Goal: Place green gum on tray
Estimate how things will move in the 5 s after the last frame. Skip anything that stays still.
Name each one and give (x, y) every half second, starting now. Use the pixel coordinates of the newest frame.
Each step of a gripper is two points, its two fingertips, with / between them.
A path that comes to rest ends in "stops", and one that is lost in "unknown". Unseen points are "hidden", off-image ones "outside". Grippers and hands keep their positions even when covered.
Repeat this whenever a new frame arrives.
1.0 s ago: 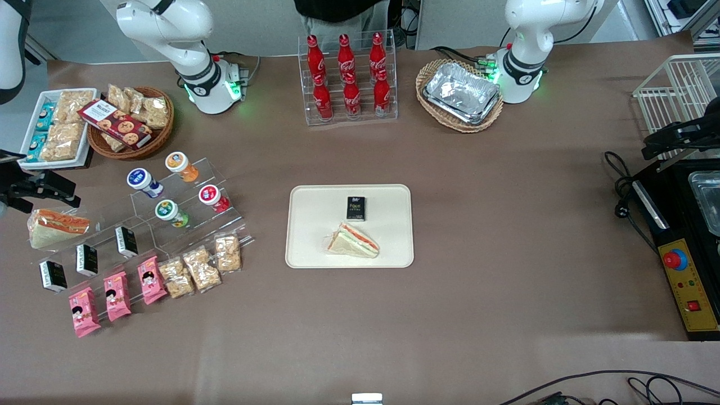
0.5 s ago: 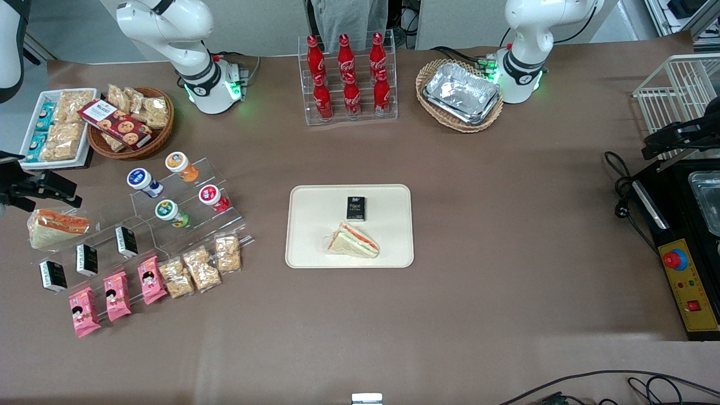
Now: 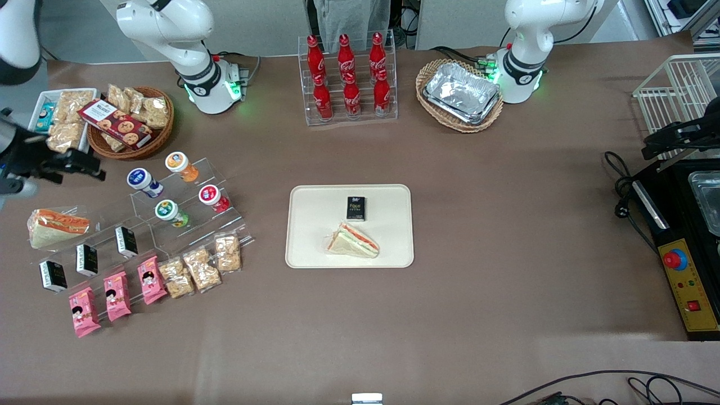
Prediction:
green gum bottle: (171, 213) (171, 213) (171, 213) (171, 213) (171, 213) (171, 213) (171, 213) (170, 213) (160, 209) (152, 179) (240, 170)
gripper: (65, 180)/(103, 177) (92, 158)/(129, 155) (107, 170)/(142, 168) (133, 199)/(166, 198) (152, 210)/(183, 209) (154, 213)/(184, 212) (156, 215)/(185, 213) (161, 217)/(179, 216) (150, 214)/(169, 213) (123, 180)/(147, 177) (233, 166)/(256, 167)

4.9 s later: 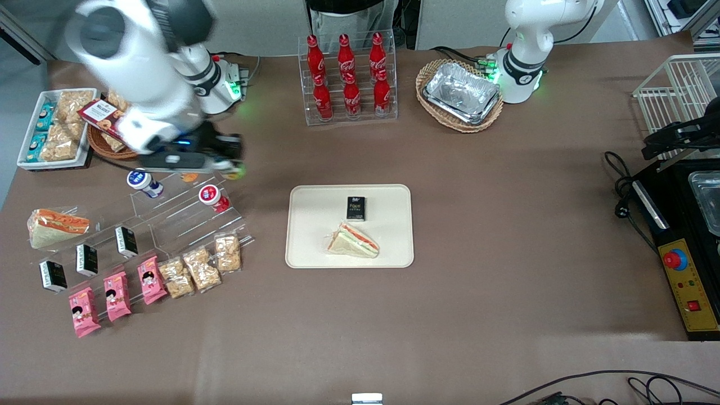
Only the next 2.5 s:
green gum bottle: (228, 164) (292, 198) (304, 202) (315, 206) stops
gripper: (213, 163)/(237, 163) (279, 197)/(298, 199) (301, 204)/(319, 205) (306, 207)/(324, 209) (295, 209)/(323, 214) (184, 208)/(219, 212)

